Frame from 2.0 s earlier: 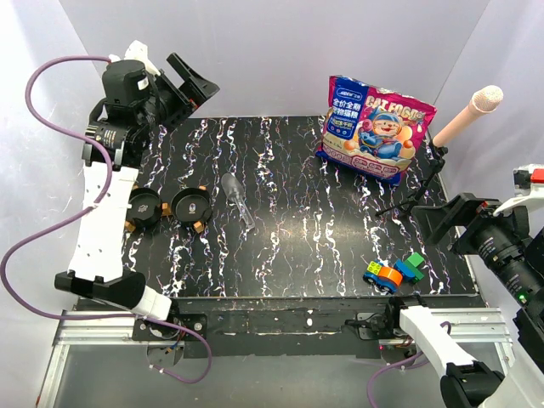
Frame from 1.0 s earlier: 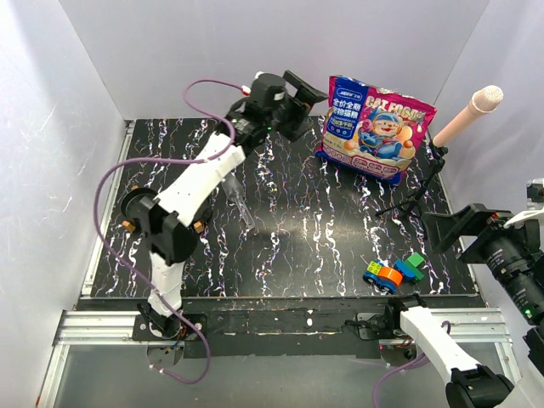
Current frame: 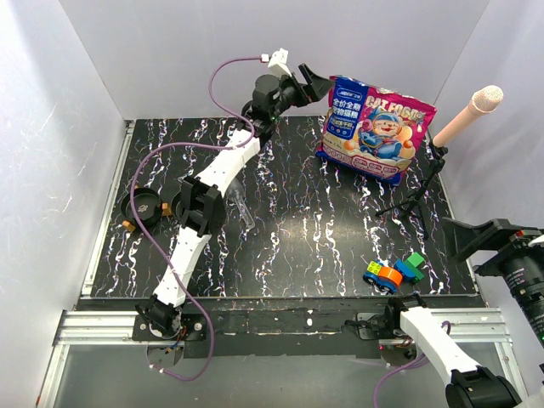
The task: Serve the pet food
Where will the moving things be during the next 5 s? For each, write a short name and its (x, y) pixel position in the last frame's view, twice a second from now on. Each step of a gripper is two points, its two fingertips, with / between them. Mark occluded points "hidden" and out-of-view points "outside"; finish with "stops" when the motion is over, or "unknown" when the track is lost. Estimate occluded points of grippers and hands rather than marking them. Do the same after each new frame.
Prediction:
pink and blue cat food bag: (375, 130) (375, 130) (375, 130) (373, 133) (372, 136) (349, 143) (317, 157) (301, 172) stops
robot's left gripper: (316, 89)/(334, 84) (322, 111)/(336, 114) (331, 107)/(342, 110) (336, 108)/(337, 109) (335, 112)/(335, 112) (314, 127)/(315, 127) (284, 156)/(285, 156) (269, 176)/(270, 175) stops
robot's right gripper: (442, 214)/(487, 216) (411, 194)/(450, 194) (404, 193)/(439, 197) (403, 193)/(437, 199) (400, 176)/(435, 189) (375, 150)/(409, 162) (352, 154)/(383, 156) (320, 150)/(340, 132) (304, 145)/(312, 114) (294, 154)/(297, 125) (292, 144)/(293, 142)

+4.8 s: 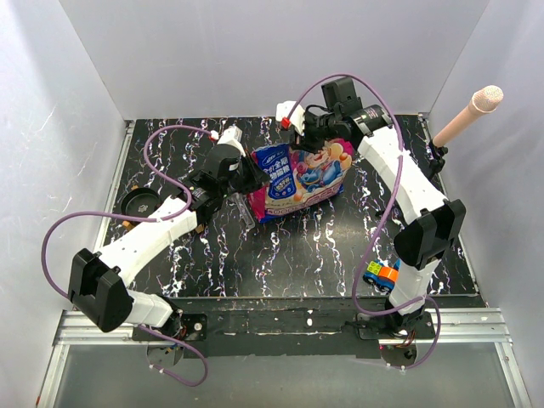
pink and blue cat food bag: (301, 175) (298, 178) (300, 186) (306, 200) (309, 211) (311, 217) (309, 219) (299, 218) (293, 218) (293, 220) (294, 222)
robot's left gripper: (269, 177)/(270, 177) (250, 174)/(264, 169) (235, 185)/(244, 176) (235, 204)/(242, 191) (268, 202)/(275, 190) (294, 188)/(301, 178) (272, 193)/(283, 182) (284, 197)/(298, 192) (288, 188)/(297, 188) (258, 155)/(273, 142) (288, 169)/(297, 158)
robot's right gripper: (292, 148)/(293, 135) (295, 145)/(295, 145) (310, 164)/(310, 164) (307, 169)/(308, 169) (314, 184)/(314, 184) (318, 178)/(318, 178) (309, 175)/(309, 175) (295, 182)/(295, 182) (288, 184)/(288, 184) (293, 187)/(294, 187) (292, 190)/(297, 190)

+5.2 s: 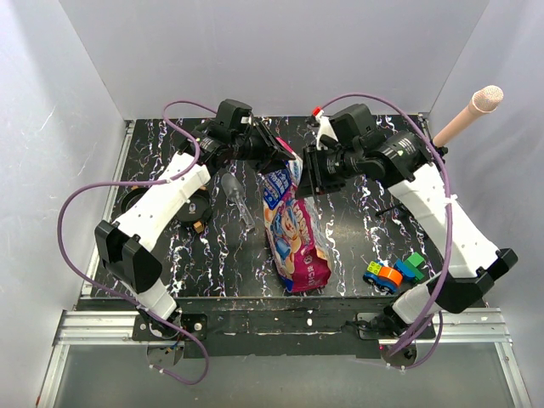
robot's left gripper: (289, 165)/(294, 159) (289, 165)/(294, 159) (288, 166)/(294, 160) (288, 166)/(294, 160) (288, 167)/(293, 161) (271, 175)/(288, 162) (264, 182)/(275, 174) (276, 186)/(284, 178) (281, 183)/(284, 181) (286, 183)/(287, 183) (276, 193)/(277, 192)
robot's right gripper: (296, 194)/(304, 193) (301, 187)/(310, 186) (294, 181)/(299, 180) (296, 181)/(299, 180) (296, 183)/(299, 182) (292, 183)/(292, 183) (286, 184)/(286, 184) (285, 184)/(285, 184) (285, 184)/(286, 184) (289, 184)/(289, 184) (312, 183)/(312, 183)

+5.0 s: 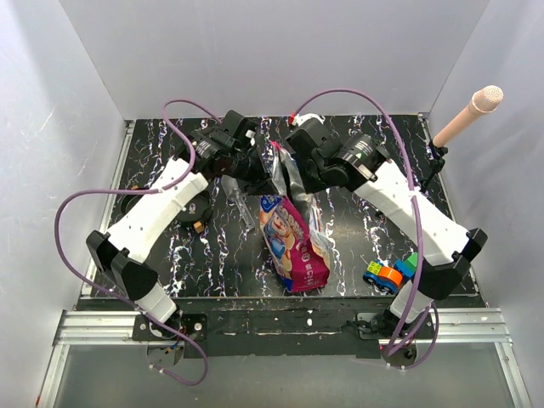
pink and blue cat food bag: (293, 222) (293, 222) (293, 222) (293, 222) (297, 221) (320, 220) (352, 221) (352, 228) (350, 233) stops
clear plastic scoop: (237, 198) (237, 198) (237, 198) (237, 198) (237, 198) (237, 198) (237, 198) (239, 199) (242, 200) (249, 201) (275, 209)
colourful toy block train: (394, 272) (394, 272) (394, 272) (394, 272) (394, 272) (397, 273) (410, 274) stops
robot's left gripper: (276, 192)/(277, 192) (273, 185)/(274, 185) (275, 185)/(275, 185) (275, 187)/(276, 186) (274, 187)/(275, 186) (264, 179)/(284, 174) (232, 194)/(259, 182) (236, 218)/(251, 211) (244, 215)/(255, 210) (255, 217)/(256, 217) (281, 228)/(281, 227)
robot's right gripper: (312, 183)/(312, 183) (296, 190)/(307, 187) (302, 195)/(330, 187) (298, 197)/(313, 196) (313, 195)/(313, 195) (362, 187)/(362, 187) (371, 184)/(371, 184) (362, 191)/(362, 191) (363, 200)/(364, 200) stops

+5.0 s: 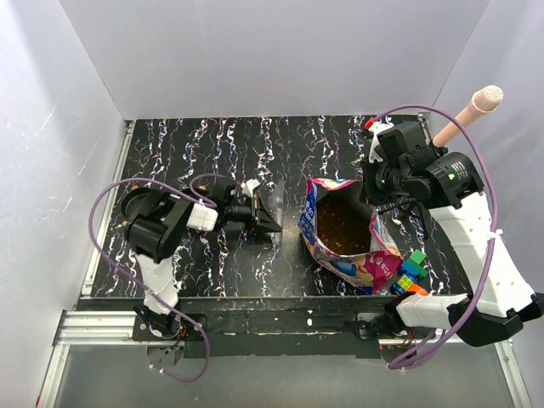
pink and blue cat food bag: (348, 234) (348, 234) (348, 234) (348, 235) (348, 234) (342, 219) (329, 191) (331, 190) (337, 191) (317, 199) (312, 202)
clear plastic scoop: (277, 209) (279, 214) (281, 217) (282, 218) (282, 224) (269, 218) (259, 199) (278, 197) (300, 196) (280, 211) (288, 213)
robot's left gripper: (282, 230)/(282, 230) (282, 240)/(283, 237) (266, 236)/(280, 230) (266, 234)/(293, 236) (278, 226)/(284, 227) (271, 230)/(276, 230) (257, 219)/(263, 218) (272, 217)/(278, 214) (301, 207)/(307, 203) (287, 219)/(290, 212) (294, 218)/(296, 211)
robot's right gripper: (360, 198)/(360, 198) (360, 198)/(360, 198) (359, 199)/(360, 199) (357, 201)/(357, 201) (357, 202)/(357, 202) (359, 183)/(359, 183) (338, 147)/(338, 147) (343, 142)/(343, 142) (349, 142)/(349, 142) (321, 157)/(321, 157) (314, 157)/(314, 157)

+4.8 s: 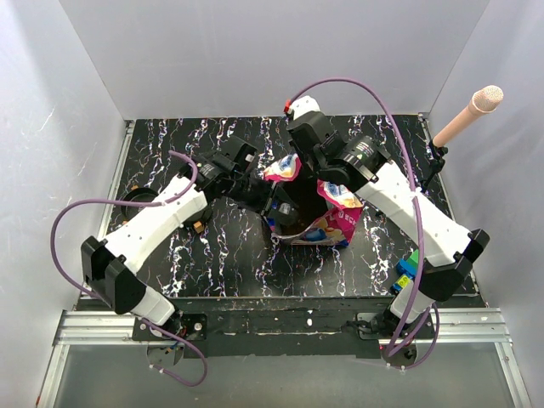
pink and blue cat food bag: (312, 201) (313, 204) (325, 202) (328, 201) (329, 201) (330, 201) (331, 201) (334, 202) stops
clear plastic scoop: (284, 212) (293, 213) (299, 207) (299, 198) (299, 198) (301, 200) (299, 196) (297, 197) (295, 198) (293, 199) (290, 190)
robot's left gripper: (293, 214)/(295, 208) (300, 222)/(303, 217) (301, 214)/(304, 211) (296, 212)/(297, 209) (294, 212)/(296, 209) (298, 209)/(299, 206) (291, 210)/(292, 206) (288, 216)/(289, 213) (283, 221)/(283, 218) (280, 220)/(280, 217) (279, 208)/(278, 204)
robot's right gripper: (314, 157)/(314, 157) (308, 164)/(308, 164) (328, 162)/(329, 162) (339, 158)/(339, 158) (343, 156)/(343, 156) (344, 156)/(344, 156) (345, 156)/(345, 156) (349, 158)/(349, 158) stops

